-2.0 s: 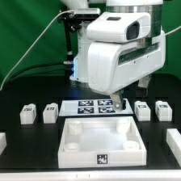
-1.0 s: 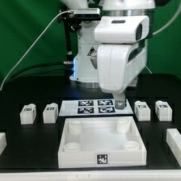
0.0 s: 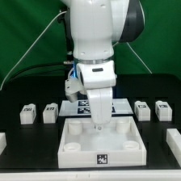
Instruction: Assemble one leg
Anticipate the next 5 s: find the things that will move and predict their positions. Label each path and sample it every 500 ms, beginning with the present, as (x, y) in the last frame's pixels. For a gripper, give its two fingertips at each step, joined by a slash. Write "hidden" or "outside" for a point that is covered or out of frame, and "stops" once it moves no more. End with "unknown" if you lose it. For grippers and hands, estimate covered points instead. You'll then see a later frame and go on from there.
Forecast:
white square tabletop: (102, 143) (102, 143) (104, 142) (105, 142) (116, 146) (134, 152) (138, 154) stops
robot gripper: (99, 131)/(96, 116) (99, 133)/(97, 122) (98, 128)/(97, 123) (98, 126)/(97, 123) (108, 129)/(108, 126) (124, 134)/(124, 132) (128, 138)/(128, 132) (128, 143)/(126, 129) (128, 146)/(125, 127) (127, 145)/(124, 126) (139, 117)/(155, 97)

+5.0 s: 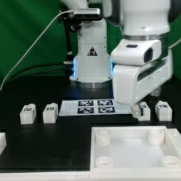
white table leg with tag: (163, 111) (163, 111) (163, 111) (163, 111) (163, 111) (164, 111) (165, 111) (165, 111) (166, 111) (166, 111) (163, 82)
robot gripper: (139, 117)/(155, 97) (145, 112)/(175, 101) (151, 108)/(179, 104) (153, 109)/(179, 107) (154, 111)/(179, 110) (157, 114)/(179, 113) (151, 115)/(179, 114) (159, 116)/(176, 115) (160, 116)/(173, 115) (160, 116)/(173, 115) (157, 84)/(174, 82)

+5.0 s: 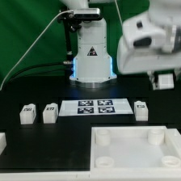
white table leg with tag: (163, 82) (164, 79) (157, 81) (163, 81) (165, 98) (167, 116) (170, 135) (172, 139) (173, 142) stops
robot gripper: (157, 84)/(174, 82) (156, 75)/(174, 72) (146, 69)/(168, 64) (151, 67)/(174, 63) (153, 83)/(178, 80) (155, 101)/(179, 98) (158, 120)/(179, 117) (160, 124)/(179, 120) (161, 128)/(179, 124) (156, 132)/(179, 127) (151, 134)/(179, 127)

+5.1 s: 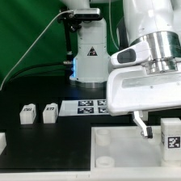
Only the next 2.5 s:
robot gripper: (151, 134)/(179, 127) (151, 135)/(179, 128) (151, 133)/(179, 127) (151, 135)/(179, 128) (159, 135)/(179, 131) (161, 133)/(179, 134)

